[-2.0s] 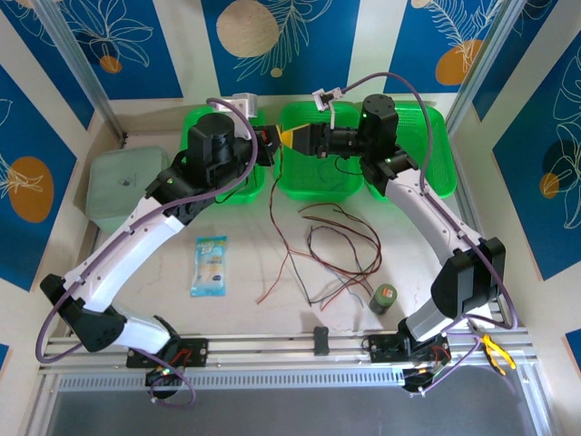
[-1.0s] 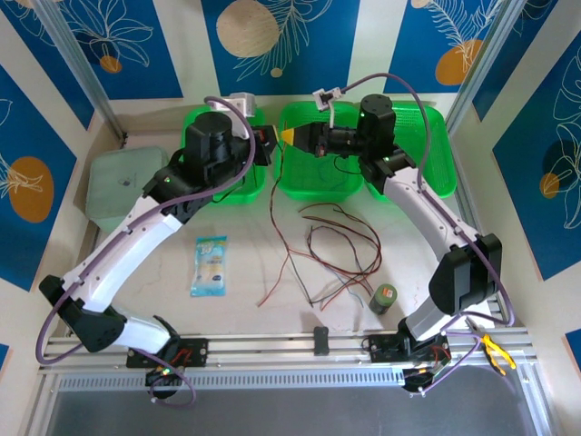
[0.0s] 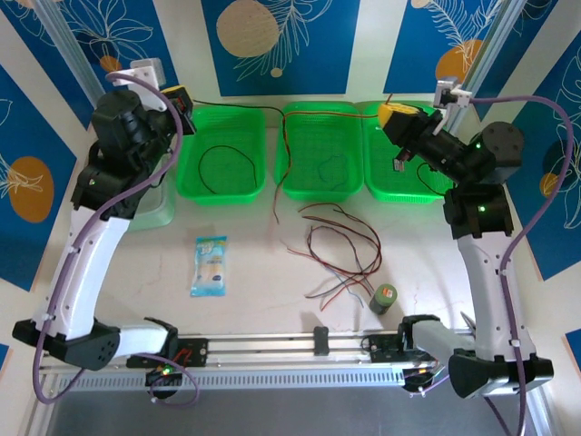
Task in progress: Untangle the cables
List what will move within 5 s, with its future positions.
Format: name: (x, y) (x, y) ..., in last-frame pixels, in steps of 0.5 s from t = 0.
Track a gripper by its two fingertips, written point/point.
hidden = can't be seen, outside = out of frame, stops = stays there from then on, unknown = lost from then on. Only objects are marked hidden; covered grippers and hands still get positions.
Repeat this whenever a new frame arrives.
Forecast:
black wire: (263, 128) (251, 121) (234, 127) (147, 145) (146, 136) (185, 98) (179, 89) (199, 94) (204, 120) (209, 146) (228, 146)
red wire: (308, 139) (333, 121) (387, 130) (476, 147) (465, 152) (455, 134) (448, 142) (449, 137) (447, 133) (445, 128) (444, 133)
robot's left gripper: (181, 89)/(182, 89) (157, 90)/(158, 90) (140, 92)/(141, 92) (104, 88)/(105, 87) (107, 67)/(108, 66) outside outside outside (194, 87)/(194, 87) (226, 84)/(227, 84) (263, 76)/(263, 76)
robot's right gripper: (383, 106)/(383, 106) (431, 104)/(432, 104) (496, 104)/(496, 104) (528, 117)/(528, 118) (522, 113)/(522, 113) (511, 93)/(511, 93) (505, 92)/(505, 92) (504, 92)/(504, 93) (509, 82)/(510, 82) (508, 71)/(508, 71) (509, 71)/(509, 72)

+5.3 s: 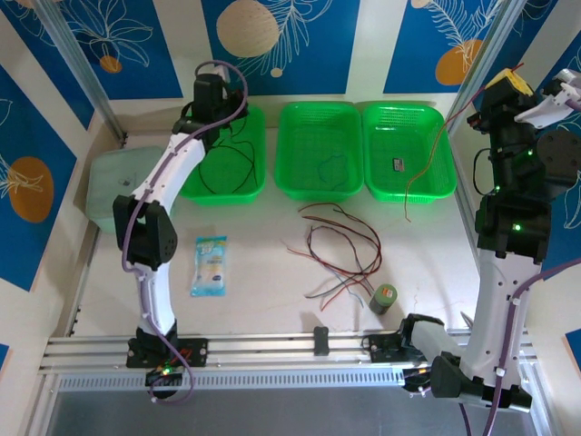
black wire: (239, 145) (233, 160) (230, 163) (226, 162) stops
red wire: (443, 135) (442, 130) (436, 122) (433, 103) (431, 96) (409, 144) (402, 168) (402, 174) (403, 174) (405, 171) (406, 170)
robot's left gripper: (241, 99)/(242, 99) (225, 133)/(226, 133) (220, 166)/(235, 158) (205, 136)/(223, 129) (196, 139)/(217, 132) (196, 151)/(217, 145) (197, 158)/(219, 152) (201, 165)/(224, 160) (207, 169)/(232, 165) (215, 174)/(241, 172) (224, 186)/(248, 184)
robot's right gripper: (509, 73)/(509, 73) (503, 70)/(503, 70) (495, 58)/(495, 58) (495, 20)/(496, 20) (487, 7)/(487, 7) (433, 108)/(433, 108) (434, 137)/(434, 137) (426, 147)/(428, 149) (409, 150)/(433, 165) (407, 126)/(435, 138) (363, 154)/(392, 155)

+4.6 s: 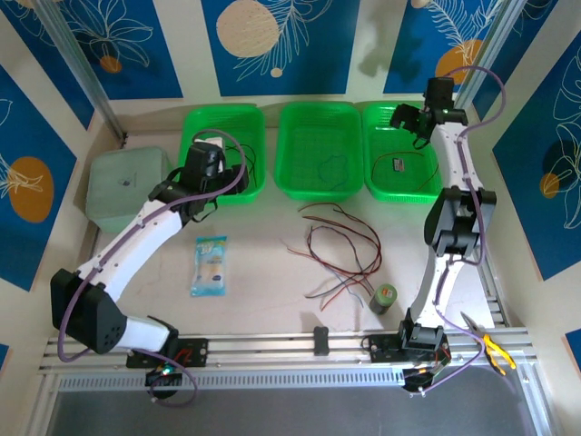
black wire: (342, 244) (342, 244) (342, 244) (342, 244) (342, 244) (342, 244) (340, 244) (335, 241) (328, 231) (323, 219) (318, 207)
red wire: (343, 245) (343, 245) (343, 245) (343, 245) (343, 245) (343, 245) (341, 245) (336, 241) (329, 230) (322, 217) (316, 203)
red wire: (347, 259) (347, 259) (347, 259) (347, 259) (347, 259) (347, 259) (345, 259) (338, 258) (327, 251) (317, 244) (307, 237)
black wire: (345, 256) (345, 256) (345, 256) (345, 256) (345, 256) (345, 256) (343, 256) (336, 255) (325, 247) (316, 236) (307, 225)
blue wire: (338, 262) (338, 262) (338, 262) (338, 262) (338, 262) (338, 262) (336, 261) (332, 258) (325, 250) (319, 239) (314, 229)
robot's left gripper: (216, 176)/(241, 173) (225, 192)/(250, 190) (226, 206)/(250, 203) (225, 209)/(249, 207) (219, 209)/(244, 205) (218, 210)/(243, 206) (218, 210)/(243, 207) (217, 213)/(242, 209) (217, 209)/(243, 206) stops
robot's right gripper: (399, 122)/(429, 133) (351, 171)/(378, 169) (312, 243)/(327, 233) (297, 248)/(308, 240) (294, 257)/(301, 250) (294, 256)/(300, 250) (295, 252)/(296, 251) (290, 227)/(290, 226) (308, 198)/(308, 197) (305, 192)/(305, 192) (313, 149)/(313, 148)

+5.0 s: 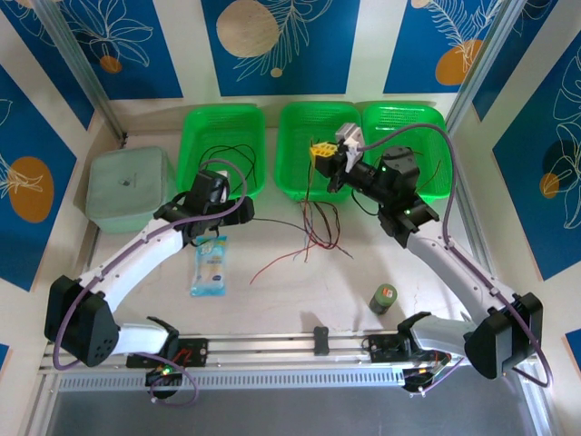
black wire: (318, 207) (307, 203) (296, 198) (299, 189) (306, 180) (311, 156) (313, 157) (307, 168) (303, 170) stops
red wire: (316, 203) (306, 198) (295, 192) (299, 184) (306, 175) (314, 154) (316, 156) (311, 172) (309, 178) stops
red wire: (307, 237) (298, 231) (289, 226) (296, 234) (307, 245) stops
black wire: (307, 225) (299, 220) (292, 215) (298, 226) (308, 241) stops
blue wire: (314, 229) (309, 226) (303, 224) (308, 229) (314, 236) stops
robot's left gripper: (221, 211)/(247, 208) (225, 200)/(252, 196) (225, 205)/(252, 201) (229, 206)/(255, 202) (228, 206)/(255, 202) (221, 183)/(246, 177) (218, 162)/(244, 158) (237, 143)/(258, 138) (265, 134)/(281, 132) (280, 133)/(294, 131) (297, 133)/(301, 132)
robot's right gripper: (313, 149)/(313, 149) (298, 162)/(298, 162) (290, 131)/(290, 130) (303, 105)/(303, 105) (310, 90)/(311, 90) (319, 80)/(319, 80) (325, 77)/(325, 77) (307, 106)/(307, 106) (300, 110)/(300, 110) stops

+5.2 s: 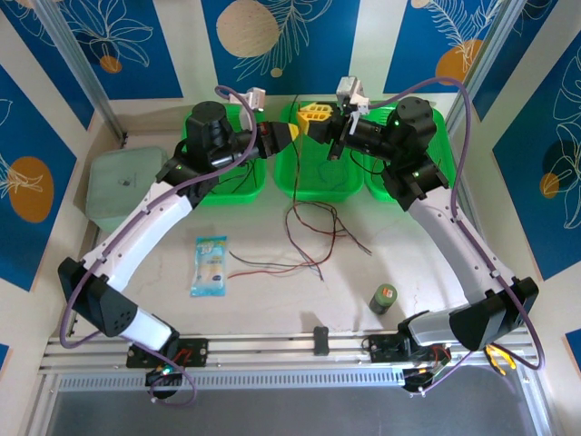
black wire: (303, 175) (286, 141) (265, 108) (227, 85) (166, 100) (133, 103) (161, 95) (193, 117) (223, 154) (223, 167) (223, 169)
red wire: (306, 180) (300, 152) (300, 122) (333, 98) (401, 112) (443, 120) (414, 117) (411, 118) (406, 128) (403, 126) (424, 120)
robot's left gripper: (297, 130)/(297, 130) (285, 105)/(285, 105) (250, 57)/(251, 57) (180, 61)/(180, 61) (116, 86)/(117, 85) (106, 76)/(107, 75) (108, 25)/(108, 25) (167, 69)/(168, 68) (217, 136)/(217, 135) (226, 172)/(228, 171) (209, 154)/(228, 148)
robot's right gripper: (300, 113)/(300, 112) (337, 94)/(337, 94) (379, 73)/(379, 73) (434, 59)/(435, 58) (470, 50)/(470, 49) (478, 43)/(478, 43) (481, 30)/(482, 30) (441, 33)/(442, 33) (446, 32)/(447, 31) (450, 29)/(450, 28) (466, 20)/(467, 20)

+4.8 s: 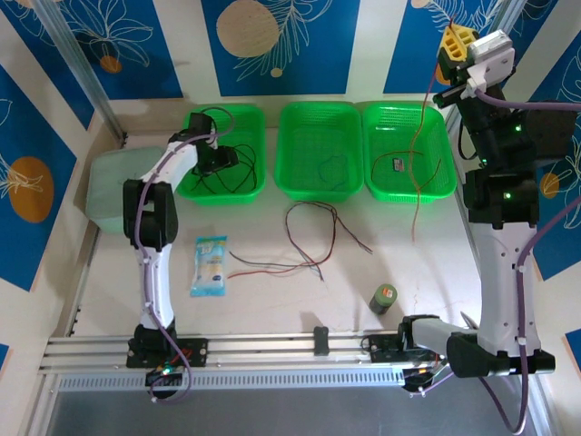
red wire: (421, 128) (429, 107) (435, 102) (438, 108) (438, 91) (428, 91) (405, 119) (399, 153) (403, 165) stops
robot's left gripper: (218, 170)/(234, 164) (191, 121)/(216, 117) (192, 122)/(219, 118) (184, 128)/(213, 125) (184, 130)/(213, 127) (182, 134)/(211, 132) (182, 136)/(212, 133) (183, 141)/(213, 138) (186, 142)/(217, 139) (188, 146)/(219, 144) (190, 146)/(222, 144)
robot's right gripper: (452, 28)/(453, 28) (478, 4)/(479, 4) outside outside outside outside (456, 41)/(456, 41) (447, 97)/(447, 97) (462, 117)/(463, 117) (453, 122)/(453, 122) (444, 120)/(445, 120)

